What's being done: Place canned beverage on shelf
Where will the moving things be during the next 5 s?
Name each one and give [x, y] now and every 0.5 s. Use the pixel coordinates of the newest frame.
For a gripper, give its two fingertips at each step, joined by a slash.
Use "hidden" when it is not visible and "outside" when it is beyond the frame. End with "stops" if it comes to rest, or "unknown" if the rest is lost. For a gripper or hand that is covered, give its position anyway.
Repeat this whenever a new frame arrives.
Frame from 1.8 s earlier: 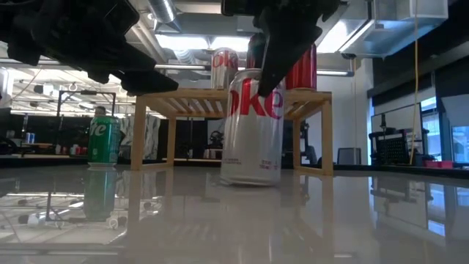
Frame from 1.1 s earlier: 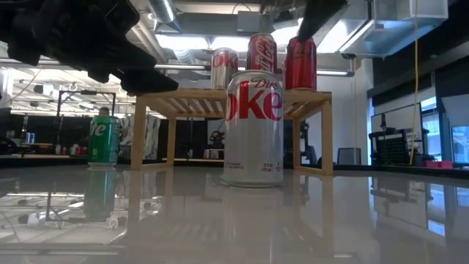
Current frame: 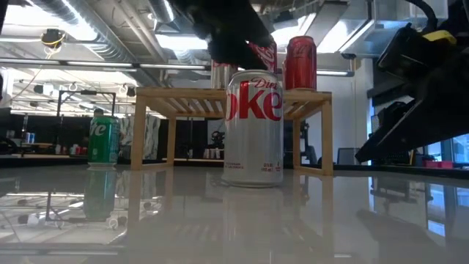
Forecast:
silver Diet Coke can: [254, 129] [253, 129] [254, 129] [249, 103] [238, 61] [230, 54] [222, 46] [220, 48] [222, 58] stops
robot's left gripper: [267, 69]/[271, 43] [261, 94]/[265, 79] [261, 116]/[264, 106] [263, 102]/[259, 93] [233, 28]/[225, 1] outside [218, 17]/[222, 2] [223, 53]/[229, 44] [225, 59]/[230, 50] stops
robot's right gripper: [376, 153]/[357, 160] [374, 147]/[355, 157] [373, 145]/[355, 156] [375, 145]/[355, 157] [372, 144]/[354, 156] [370, 155]/[354, 163] [369, 159]/[353, 166] stops

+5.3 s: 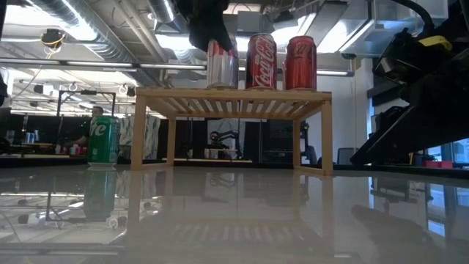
green Sprite can: [103, 142] [103, 142] [103, 142] [103, 142] [103, 142] [103, 142] [103, 142] [104, 142] [104, 134] [100, 98] [132, 55]
robot's left gripper: [225, 59]/[232, 48] [223, 30]/[229, 14] [179, 26]/[186, 16] [139, 44]/[152, 43] [106, 81]/[121, 86] [105, 104]/[123, 108] [100, 119]/[120, 121] [98, 126]/[119, 129] [100, 130]/[115, 133] [95, 98]/[109, 100] [129, 47]/[143, 40]

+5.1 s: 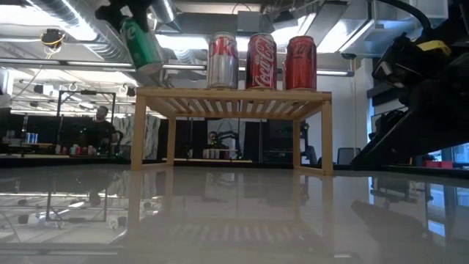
green Sprite can: [141, 46] [165, 49] [185, 54] [186, 62] [184, 63] [187, 65] [190, 67] stops
robot's left gripper: [132, 43]/[145, 34] [167, 48]/[178, 37] [176, 49]/[187, 39] [180, 62]/[191, 53] [181, 63]/[193, 53] [183, 63]/[195, 56] [186, 63]/[201, 53] [187, 32]/[201, 20] [165, 3]/outside [165, 20]/outside [181, 27]/outside
robot's right gripper: [365, 162]/[352, 168] [363, 162]/[351, 167] [363, 161]/[350, 167] [363, 160]/[350, 166] [363, 160]/[350, 166] [363, 160]/[350, 166] [363, 160]/[350, 167] [363, 160]/[350, 167] [362, 158]/[347, 163] [415, 74]/[373, 104] outside

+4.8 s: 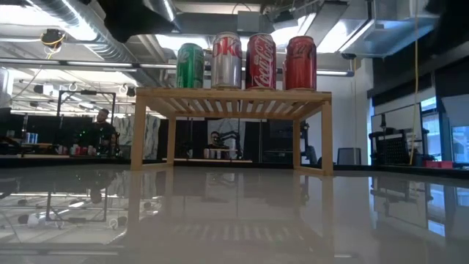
green Sprite can: hidden hidden hidden hidden hidden hidden [293, 40] [286, 59] [275, 91] [264, 123] [262, 129]
robot's left gripper: [173, 25]/outside [185, 50]/outside [166, 35]/outside [171, 32]/outside [182, 19]/outside [178, 19]/outside [151, 75]/outside [163, 84]/[138, 22] [180, 102]/[164, 60] [189, 120]/[183, 94] [196, 124]/[191, 100]
robot's right gripper: outside/[438, 50] outside outside outside outside outside outside/[328, 29] [295, 49]/[287, 69] [284, 103]/[275, 109] [273, 98]/[261, 108] [345, 53]/[318, 67]

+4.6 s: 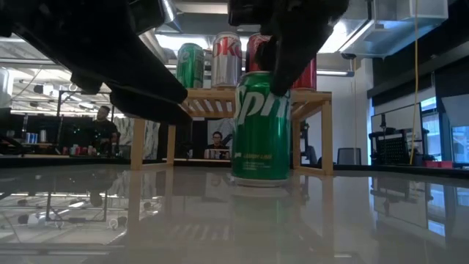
green Sprite can: [262, 129] [262, 129] [262, 129] [262, 129] [262, 129] [262, 129] [246, 103] [206, 37] [183, 24] [185, 50] [190, 58]
robot's left gripper: [191, 122]/[184, 96] [199, 120]/[195, 93] [229, 60]/[236, 27] [259, 58]/[271, 32] [266, 102]/[277, 81] [267, 106]/[278, 88] [261, 101]/[268, 87] [207, 8]/outside [184, 11]/outside [191, 47]/[194, 37] [195, 51]/[198, 42]
robot's right gripper: [277, 95]/[264, 106] [365, 67]/[333, 82] [406, 146]/[361, 162] [400, 163]/[359, 171] [400, 167]/[360, 174] [396, 166]/[358, 173] [396, 166]/[358, 173] [396, 165]/[358, 173] [385, 164]/[353, 170] stops

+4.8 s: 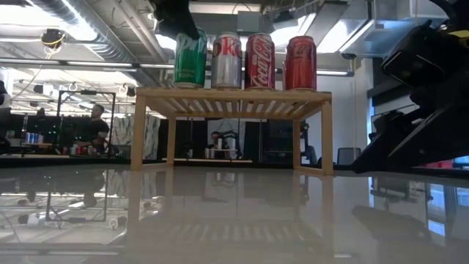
robot's left gripper: [195, 51]/[198, 42] [194, 53]/[197, 44] [194, 53]/[197, 44] [194, 53]/[197, 44] [199, 29]/[204, 18] [194, 2]/outside [160, 49]/[131, 11] [142, 105]/[133, 96] [131, 104]/[129, 102] [120, 96]/[118, 94] [121, 65]/[119, 63]
robot's right gripper: [387, 165]/[354, 171] [388, 165]/[354, 171] [387, 165]/[354, 171] [388, 165]/[354, 171] [388, 165]/[354, 171] [397, 164]/[359, 174] [339, 128]/[321, 141] [321, 104]/[318, 106] [344, 102]/[344, 102] [352, 91]/[352, 91] [363, 92]/[363, 92]

